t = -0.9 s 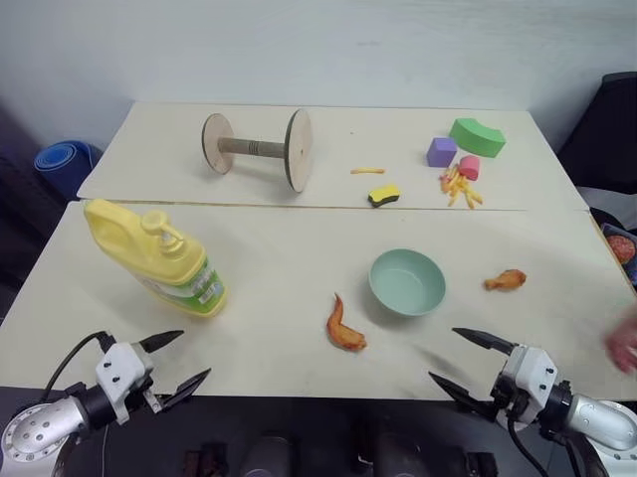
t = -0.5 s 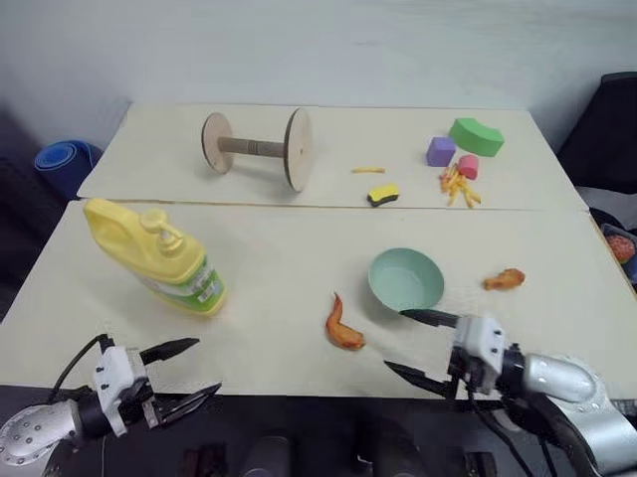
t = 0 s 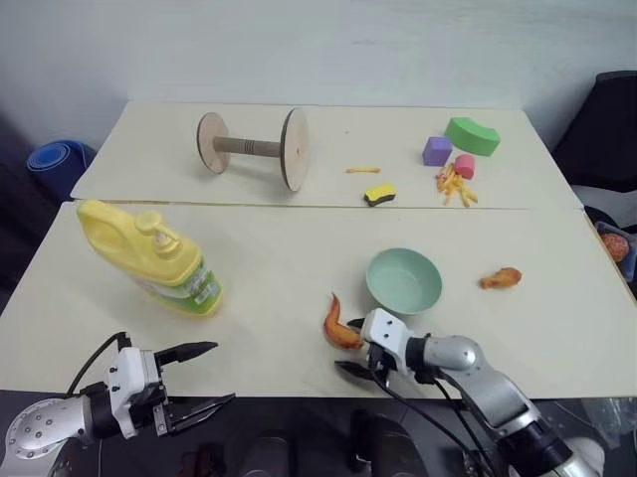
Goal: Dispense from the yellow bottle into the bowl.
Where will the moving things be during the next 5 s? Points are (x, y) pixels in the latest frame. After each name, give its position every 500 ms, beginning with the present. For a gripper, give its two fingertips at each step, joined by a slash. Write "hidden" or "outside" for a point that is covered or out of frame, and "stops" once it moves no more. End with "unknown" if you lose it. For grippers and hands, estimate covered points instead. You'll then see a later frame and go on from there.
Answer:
toy chicken wing: (342, 328) (406, 294) (491, 298) (530, 310) (530, 310) (530, 310) (530, 310) (526, 308) (521, 307) (520, 306) hidden
green bowl: (407, 282) (407, 282) (400, 279) (395, 276) (397, 272) (346, 250) (240, 259) (221, 256) (202, 254) (226, 252) (305, 249)
yellow bottle pump head: (153, 225) (158, 223) (149, 227) (141, 231) (141, 231) (136, 231) (136, 231) (133, 233) stops
left gripper: (218, 344)/(236, 395) (241, 331)/(256, 384) (262, 317)/(276, 369) (260, 308)/(277, 358) (252, 314)/(271, 362) (182, 301)/(204, 329) (102, 161)/(108, 167) (120, 174)/(126, 180) (139, 187)/(144, 193) (151, 211)/(155, 217) (160, 251)/(163, 256)
right gripper: (346, 323)/(334, 362) (407, 289)/(394, 318) (485, 282)/(462, 308) (461, 267)/(440, 301) (370, 289)/(360, 303) (335, 279)/(330, 289) (252, 299)/(253, 312) (231, 294)/(232, 307) (209, 288)/(211, 303) (231, 284)/(231, 299) (306, 279)/(303, 291)

